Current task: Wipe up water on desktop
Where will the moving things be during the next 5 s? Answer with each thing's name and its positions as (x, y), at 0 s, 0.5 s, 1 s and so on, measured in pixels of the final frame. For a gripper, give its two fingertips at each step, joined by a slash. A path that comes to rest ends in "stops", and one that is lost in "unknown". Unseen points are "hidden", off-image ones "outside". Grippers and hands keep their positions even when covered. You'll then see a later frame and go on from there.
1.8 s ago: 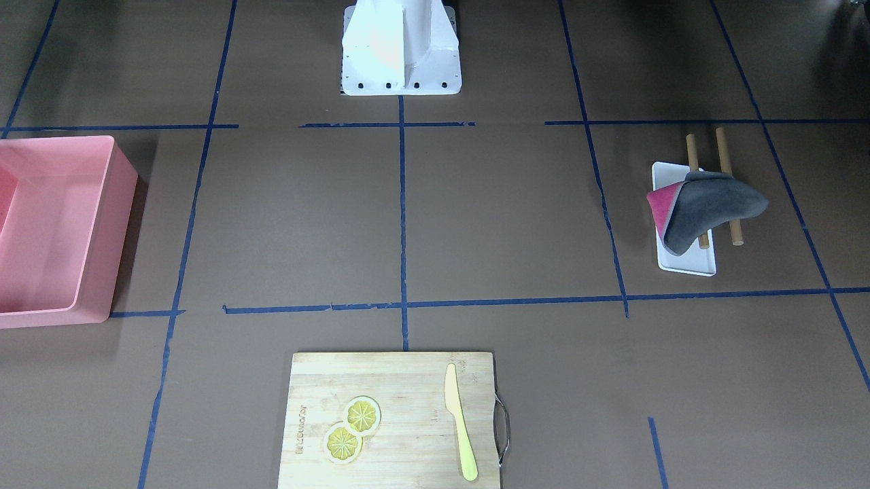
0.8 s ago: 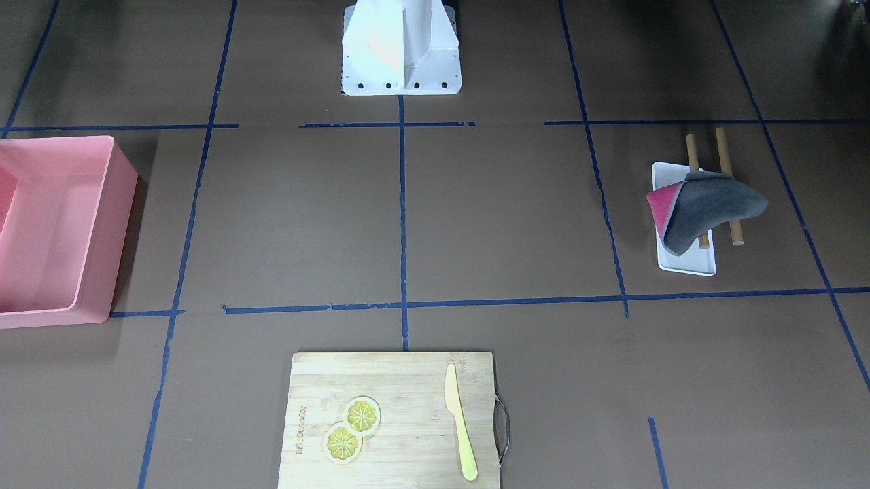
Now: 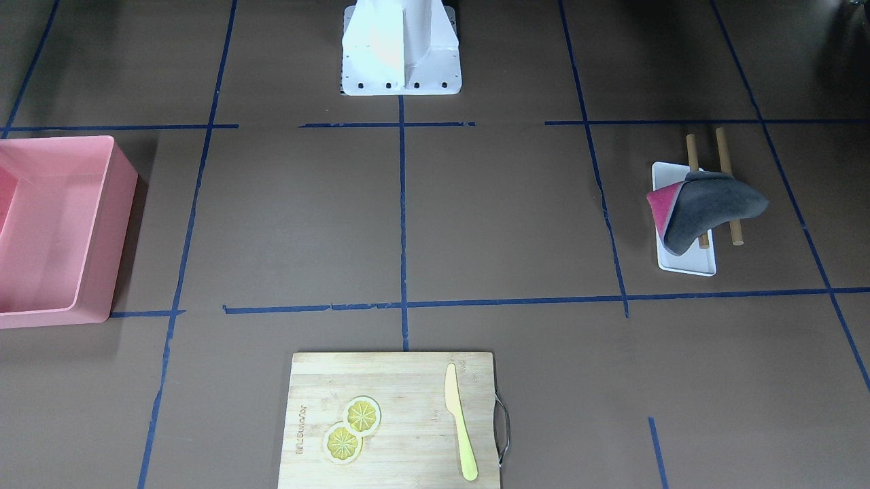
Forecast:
grey and pink cloth: (703, 209) (703, 209) (703, 209) (703, 209) (702, 209) (700, 210) (699, 210) (628, 209) (539, 208) (450, 220) (388, 225)
robot's left gripper: outside outside/(828, 163) (799, 182)/(749, 171) (769, 192)/(722, 183) (757, 196)/(717, 189) (736, 197)/(722, 195) (728, 195)/(725, 195) (699, 192)/(696, 192) (550, 177)/(547, 177) (448, 186)/(445, 187) (381, 196)/(378, 197)
robot's right gripper: outside outside outside outside outside outside outside outside outside (97, 190)/(50, 206) (229, 166)/(185, 187)

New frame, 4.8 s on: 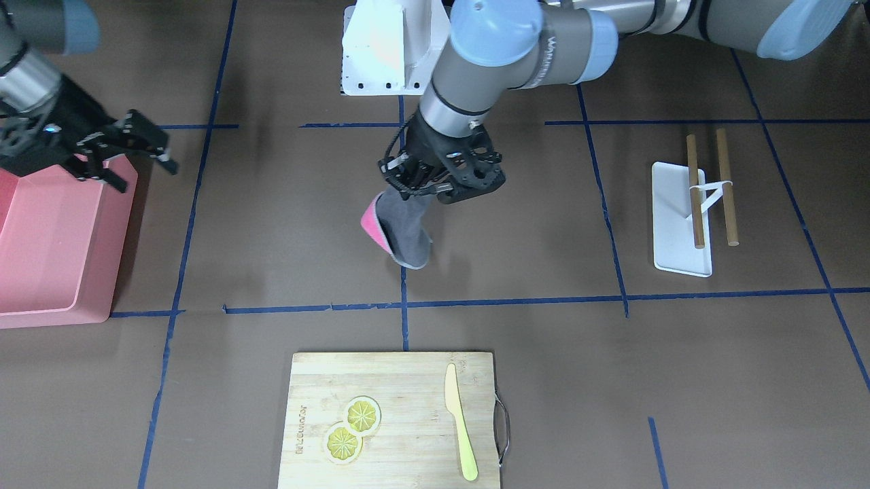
grey and pink cloth: (398, 227) (372, 223) (346, 219) (324, 214) (322, 205) (328, 201) (333, 197) (337, 195) (338, 193) (319, 184) (300, 174)
robot's left gripper: (408, 195)/(405, 196) (358, 192)/(355, 193) (336, 190)/(334, 191) (327, 184)/(324, 185) (327, 174)/(324, 176) (338, 166)/(336, 168) (341, 163)/(338, 165) (340, 162)/(338, 164) (342, 161)/(336, 165) (363, 147)/(341, 158) (411, 137)/(368, 157)
robot's right gripper: (177, 177)/(132, 195) (283, 152)/(239, 179) (339, 148)/(293, 176) (352, 149)/(306, 174) (352, 152)/(306, 176) (350, 156)/(305, 178) (351, 158)/(313, 175) (345, 164)/(316, 177) (327, 175)/(325, 176) (325, 174)/(323, 175) (303, 156)/(301, 156)

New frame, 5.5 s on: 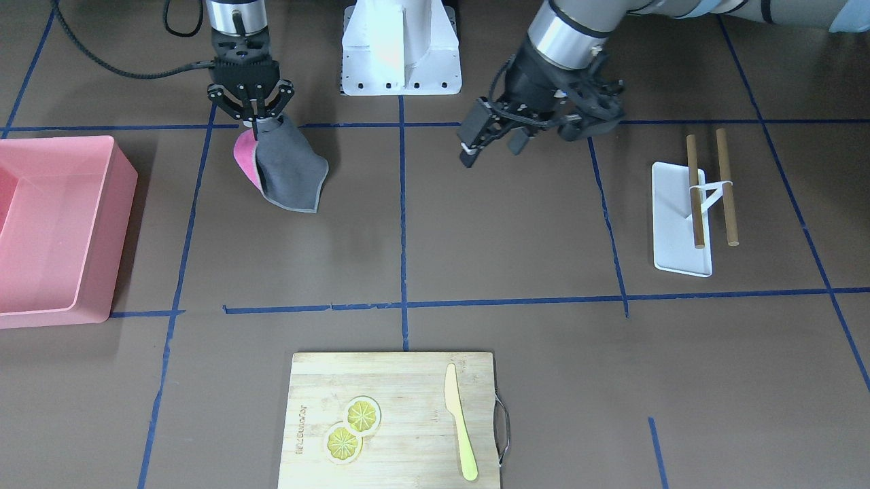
grey and pink cloth: (281, 164) (250, 180) (304, 196) (328, 203) (334, 205) (332, 206) (331, 206) (320, 209) (289, 210) (101, 192) (18, 197)
robot's left gripper: (507, 153)/(463, 165) (603, 177)/(552, 187) (685, 189)/(631, 196) (721, 189)/(663, 195) (751, 190)/(691, 195) (767, 190)/(706, 194) (823, 191)/(757, 190) outside/(823, 180) outside/(862, 184) outside/(863, 180) outside/(862, 179)
robot's right gripper: (264, 144)/(262, 144) (221, 156)/(220, 157) (299, 181)/(297, 182) (368, 188)/(366, 189) (284, 183)/(283, 183) (227, 176)/(226, 176) (327, 168)/(325, 168) (382, 170)/(380, 170) (272, 175)/(270, 175) (75, 159)/(73, 159) outside

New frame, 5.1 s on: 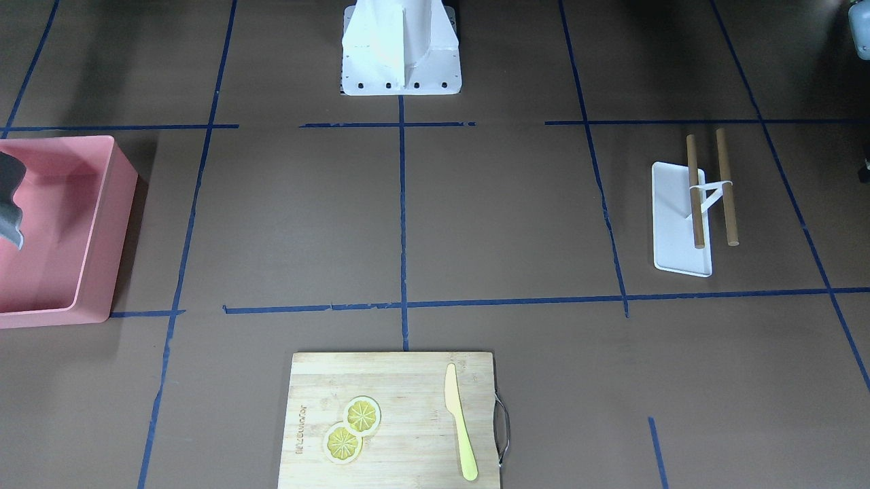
grey and pink cloth: (5, 198) (36, 212) (57, 221) stops
robot's left gripper: outside/(862, 178) outside/(861, 178) outside/(861, 178) outside/(864, 183) outside outside outside outside outside stops
robot's right gripper: outside outside (18, 181)/outside outside outside outside outside outside stops

